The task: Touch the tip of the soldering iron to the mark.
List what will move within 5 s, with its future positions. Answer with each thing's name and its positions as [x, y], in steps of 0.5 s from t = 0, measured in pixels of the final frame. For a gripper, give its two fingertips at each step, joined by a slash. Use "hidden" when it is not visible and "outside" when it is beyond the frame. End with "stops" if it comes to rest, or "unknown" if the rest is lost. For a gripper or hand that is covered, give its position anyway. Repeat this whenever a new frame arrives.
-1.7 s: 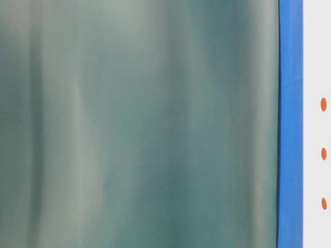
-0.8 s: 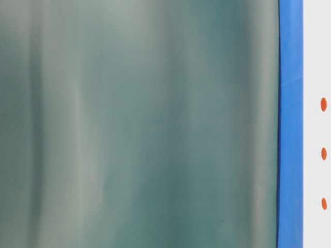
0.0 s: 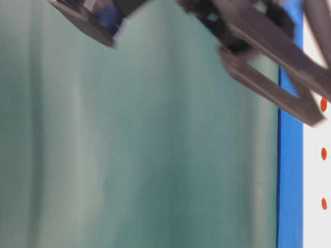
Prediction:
red-handled soldering iron: hidden hidden hidden hidden hidden [281, 151] [263, 146] [254, 136] [245, 126] [265, 104] [265, 104]
black robot gripper: [330, 111]/[320, 123] outside outside outside outside [297, 122]/[283, 128] [274, 125]/[266, 129] [263, 119]/[255, 122] [252, 112]/[245, 114] [269, 89]/[263, 92] [269, 89]/[263, 92]

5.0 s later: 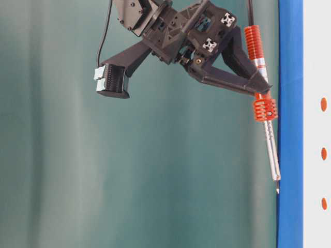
red-handled soldering iron: [265, 104] [262, 107] [273, 113] [296, 118] [306, 118] [309, 117] [309, 117] [308, 118] [284, 120] [242, 120] [233, 103]
black robot gripper: [269, 89]/[263, 92] [267, 92]/[260, 95] [278, 98]/[271, 102] [301, 104]/[294, 107] [310, 103]/[303, 106] [313, 102]/[306, 105] [313, 102]/[306, 105] [313, 102]/[306, 106] [289, 104]/[282, 107] [248, 104]/[241, 107] [238, 87]/[231, 90]

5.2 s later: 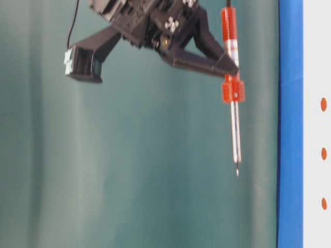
red-handled soldering iron: [233, 86] [232, 56] [240, 57] [240, 57] [271, 67] [309, 70] [310, 70] [311, 69] [311, 69] [299, 70] [273, 64]
black robot gripper: [237, 71]/[231, 73] [237, 39]/[230, 43] [245, 40]/[238, 44] [245, 40]/[238, 45] [274, 51]/[267, 55] [314, 54]/[306, 58] [315, 53]/[307, 58] [316, 52]/[308, 57] [316, 52]/[308, 57] [304, 54]/[296, 58] [278, 47]/[271, 52]

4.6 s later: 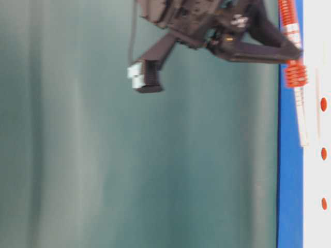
red-handled soldering iron: [295, 71] [267, 61] [238, 52] [215, 23] [217, 13] [223, 13] [230, 14] [245, 15] [271, 17] [296, 18] [307, 19]
black robot gripper: [300, 54]/[293, 59] [271, 45]/[264, 50] [242, 36]/[235, 41] [220, 6]/[213, 11] [220, 0]/[214, 1] [226, 0]/[219, 2] [233, 0]/[227, 3] [248, 0]/[241, 5] [274, 1]/[267, 6] [300, 1]/[293, 7] [311, 2]/[303, 7]

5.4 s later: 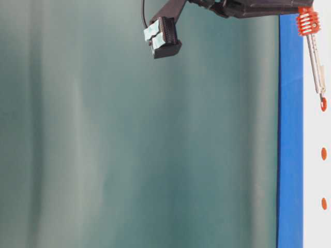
red-handled soldering iron: [307, 19] [297, 19] [245, 28] [224, 31] [229, 16] [258, 6] [287, 39] [306, 126] hidden hidden hidden
black robot gripper: [311, 2]/[303, 7] [301, 3]/[293, 8] [250, 11]/[243, 16] [230, 14]/[223, 18] [237, 5]/[229, 7] outside [313, 17]/[299, 26] [322, 96]/[308, 102] outside outside outside

